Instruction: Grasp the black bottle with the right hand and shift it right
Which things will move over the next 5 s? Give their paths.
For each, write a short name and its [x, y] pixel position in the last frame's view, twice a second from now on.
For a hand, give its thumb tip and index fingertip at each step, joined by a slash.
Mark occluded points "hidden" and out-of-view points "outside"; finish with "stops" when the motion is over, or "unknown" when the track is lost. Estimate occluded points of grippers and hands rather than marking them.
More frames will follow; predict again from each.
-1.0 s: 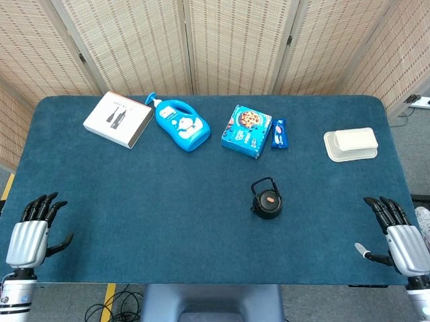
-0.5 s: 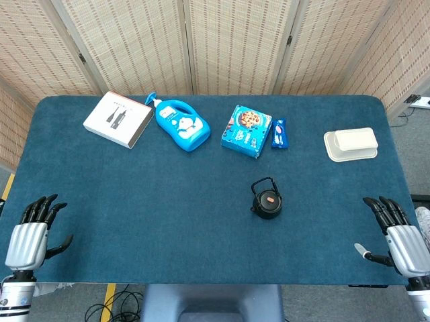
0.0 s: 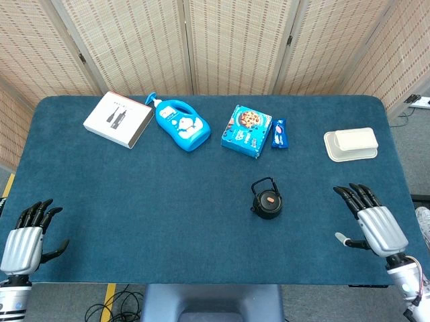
left robot hand: [69, 240]/[62, 209] [63, 244]/[56, 212] [60, 247]/[54, 216] [60, 247]/[54, 217] [62, 247]/[56, 217] [63, 246]/[56, 217] [63, 247]/[56, 218] stops
right robot hand: [336, 234]/[334, 188] [295, 208]/[283, 177] [267, 191]/[252, 169] [259, 189]/[245, 168] [262, 193]/[248, 170] [275, 204]/[260, 179] [286, 231]/[273, 199] [287, 234]/[281, 205] [286, 233]/[280, 206] [283, 233]/[276, 209] [281, 233]/[274, 209]

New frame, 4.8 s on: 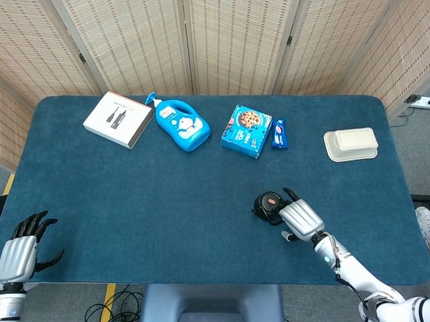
small black kettle: [269, 207] [269, 207] [269, 207] [269, 208] [268, 208] [269, 212] [274, 216] [278, 217] [283, 218] [287, 220] [284, 217]
right robot hand: [282, 233]/[275, 209] [280, 234]/[273, 210] [282, 237]/[273, 212] [280, 237]/[271, 213] [275, 234]/[267, 211] [274, 234]/[268, 210] [278, 230]/[274, 209] [280, 227]/[279, 209] [280, 228]/[282, 211] [279, 225]/[284, 213] [276, 215]/[280, 211]

